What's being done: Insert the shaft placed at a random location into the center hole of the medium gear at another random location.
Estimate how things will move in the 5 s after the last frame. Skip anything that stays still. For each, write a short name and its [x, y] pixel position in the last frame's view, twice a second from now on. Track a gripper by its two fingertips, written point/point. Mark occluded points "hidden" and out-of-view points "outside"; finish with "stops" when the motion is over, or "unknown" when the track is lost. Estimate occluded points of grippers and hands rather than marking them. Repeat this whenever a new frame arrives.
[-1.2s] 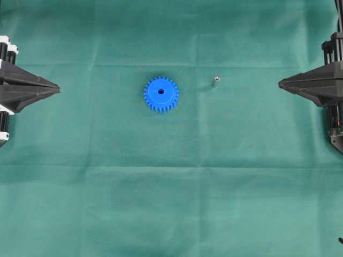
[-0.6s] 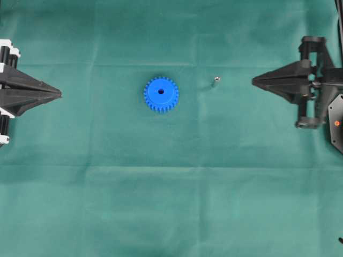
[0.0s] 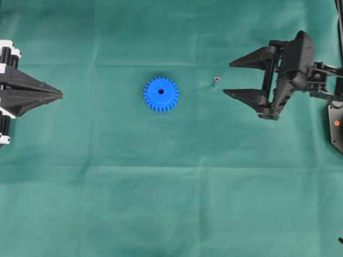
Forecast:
small metal shaft: [216, 82] [216, 82] [216, 82] [216, 77] [215, 71] [199, 74] [169, 80] [161, 82] [161, 85] stops
robot's right gripper: [222, 92]/[228, 62] [212, 90]/[220, 63] [211, 82]/[214, 72] [211, 77]/[213, 73] [212, 69]/[214, 64] [196, 73]/[197, 68] [160, 78]/[161, 73] [154, 79]/[155, 74] [154, 83]/[155, 78] stops

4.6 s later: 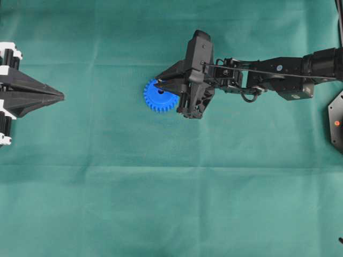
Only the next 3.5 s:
robot's right gripper: [153, 84]/[154, 79] [153, 84]/[154, 79] [153, 83]/[154, 78] [153, 87]/[153, 83] [152, 86]/[153, 82] [151, 84]/[152, 79] [152, 86]/[153, 81] [154, 91]/[155, 86]

